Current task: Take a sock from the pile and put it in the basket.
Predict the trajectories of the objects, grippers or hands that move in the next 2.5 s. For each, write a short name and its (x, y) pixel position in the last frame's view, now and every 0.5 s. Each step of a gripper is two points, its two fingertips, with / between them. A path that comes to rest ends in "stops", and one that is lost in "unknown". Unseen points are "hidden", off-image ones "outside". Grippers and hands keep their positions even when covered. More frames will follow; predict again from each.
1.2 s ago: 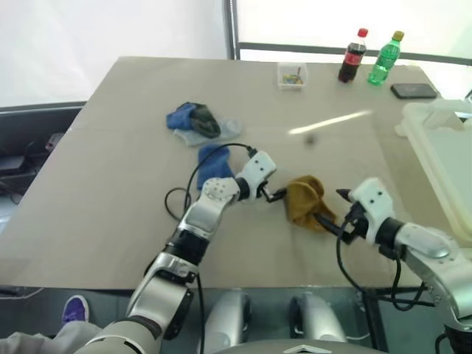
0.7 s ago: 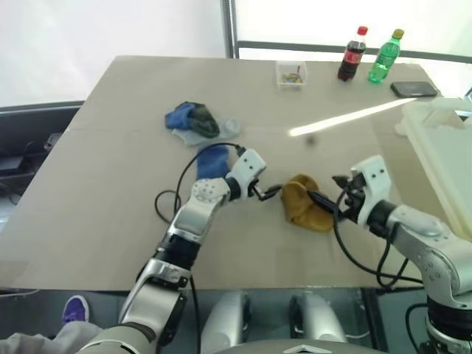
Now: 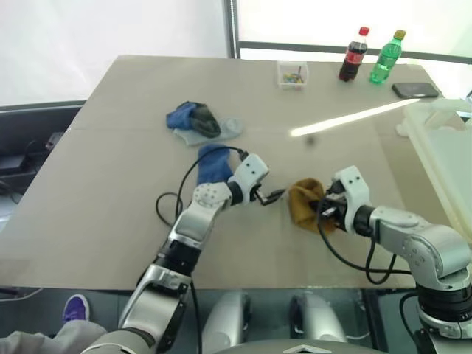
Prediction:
mustard brown folded socks: (310, 206) (326, 187) (425, 118) (451, 110) (453, 121) (454, 131)
left gripper: (286, 190)/(277, 192) (300, 162)/(280, 147) (317, 164)/(298, 137) (311, 162)/(293, 133) (299, 156)/(281, 128) (270, 159)/(253, 133)
right gripper: (308, 203)/(317, 195) (324, 184)/(329, 181) (427, 114)/(433, 112) (431, 114)/(447, 106) (404, 133)/(432, 119) (370, 173)/(403, 150)

